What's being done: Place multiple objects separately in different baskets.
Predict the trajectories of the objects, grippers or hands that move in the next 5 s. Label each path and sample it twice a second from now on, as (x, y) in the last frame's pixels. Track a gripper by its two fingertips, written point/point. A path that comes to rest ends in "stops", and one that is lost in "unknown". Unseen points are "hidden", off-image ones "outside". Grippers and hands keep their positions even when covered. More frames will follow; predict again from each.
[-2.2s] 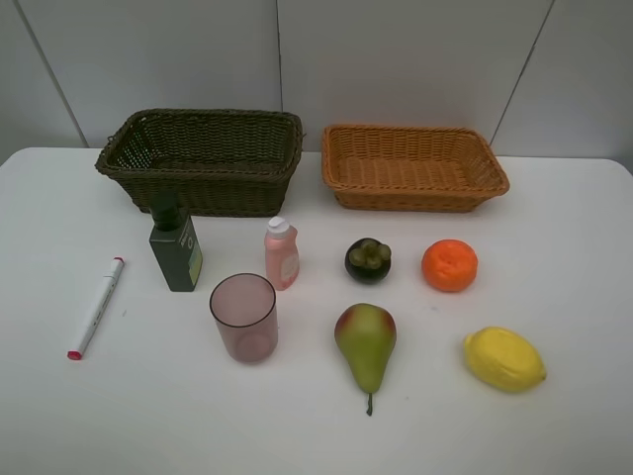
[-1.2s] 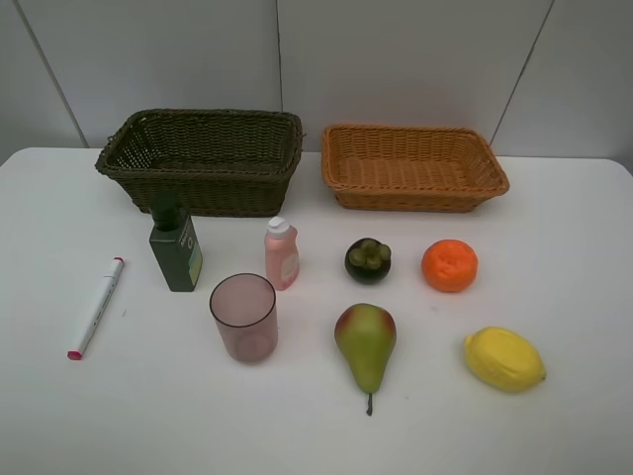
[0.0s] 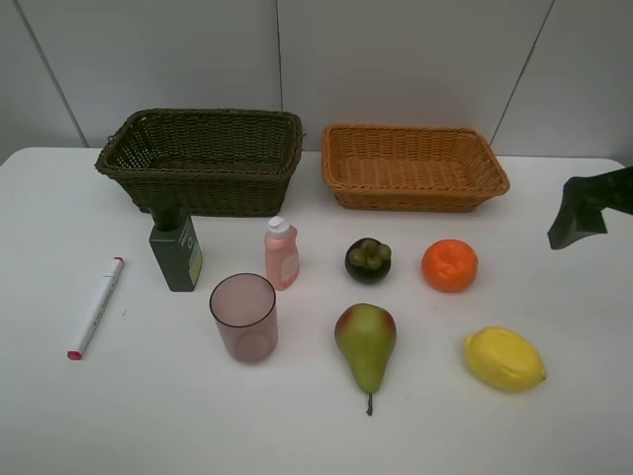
yellow lemon: (504, 358) (504, 358) (504, 358) (504, 358) (504, 358) (504, 358) (498, 359) (492, 229) (481, 119) (458, 127) (445, 149)
black robot gripper: (554, 248)/(631, 222) (522, 298)/(600, 268) (496, 344)/(571, 308) (490, 371)/(555, 328) (489, 390)/(544, 336) (476, 398)/(530, 337) (480, 385)/(516, 343) (471, 252)/(510, 218) (459, 138)/(501, 113) (435, 138)/(477, 123) (423, 158)/(465, 144)

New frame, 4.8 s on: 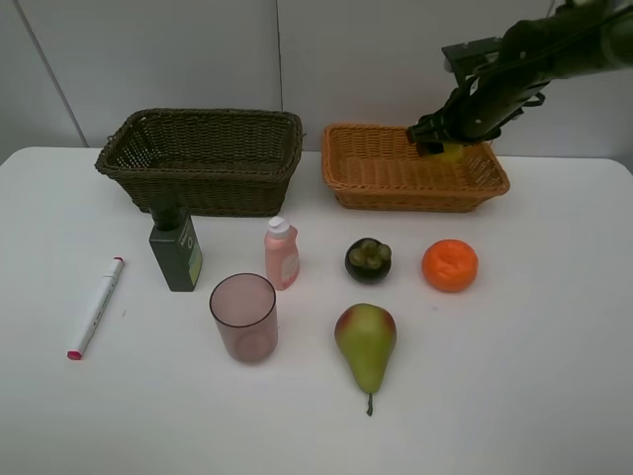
yellow lemon: (445, 145) (444, 157) (437, 156) (430, 154) (422, 152) stops
orange tangerine: (449, 265) (449, 265) (449, 265) (449, 265) (449, 265) (449, 265) (449, 265) (449, 265) (446, 266) (455, 250) (454, 203)
black robot gripper: (423, 154)/(465, 141) (423, 166)/(466, 152) (434, 169)/(486, 157) (444, 172)/(505, 162) (455, 174)/(525, 167) (441, 223)/(510, 219) (428, 255)/(495, 250) (414, 273)/(480, 267) (420, 276)/(474, 268) (428, 261)/(482, 253) (427, 212)/(481, 204)

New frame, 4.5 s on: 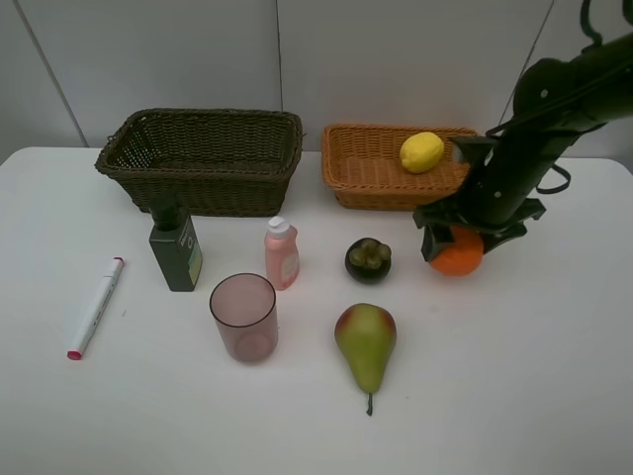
orange tangerine: (455, 249) (454, 201) (453, 152) (453, 142) (445, 161) (437, 171) (435, 171) stops
black robot gripper: (428, 260)/(483, 252) (427, 210)/(481, 202) (427, 160)/(479, 153) (428, 149)/(478, 142) (426, 155)/(481, 149) (412, 170)/(476, 165) (393, 196)/(465, 192) (373, 222)/(454, 220) (355, 260)/(439, 256) (337, 307)/(421, 298) (321, 348)/(404, 336)

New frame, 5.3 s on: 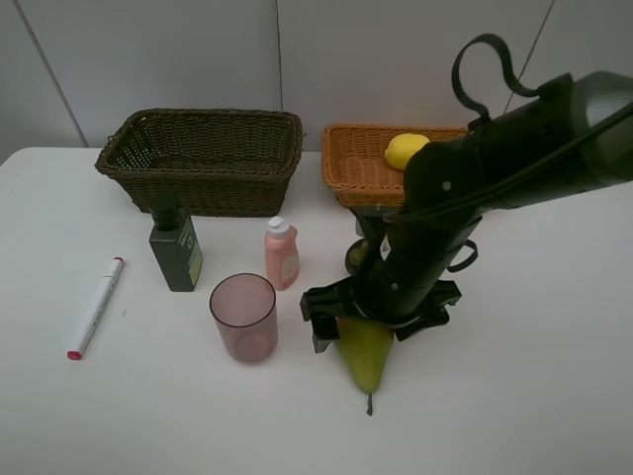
green-red pear: (364, 345) (361, 348) (364, 351) (371, 300) (393, 185) (388, 142) (376, 130) (374, 136) (368, 158) (369, 164) (369, 164)
black robot gripper: (318, 352)/(400, 340) (327, 352)/(394, 342) (335, 354)/(397, 344) (342, 305)/(408, 294) (365, 186)/(430, 178) (365, 143)/(418, 137) (358, 133)/(398, 129) (357, 138)/(396, 134) (354, 138)/(405, 133) (354, 137)/(417, 131) (372, 128)/(446, 120)

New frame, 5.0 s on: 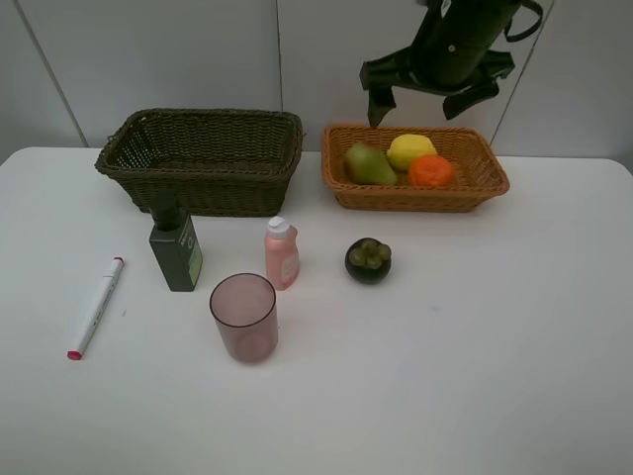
dark mangosteen: (368, 260) (368, 260) (368, 260) (368, 260) (367, 261) (369, 261) (410, 163) (459, 75) (462, 97) (455, 131) (456, 145)
black robot gripper: (374, 127)/(448, 119) (356, 205)/(428, 194) (341, 261)/(412, 249) (335, 274)/(400, 261) (342, 276)/(391, 266) (345, 275)/(393, 265) (384, 177)/(438, 168) (432, 87)/(488, 81) (439, 105)/(486, 102) (434, 138)/(477, 135) (429, 147)/(480, 145)

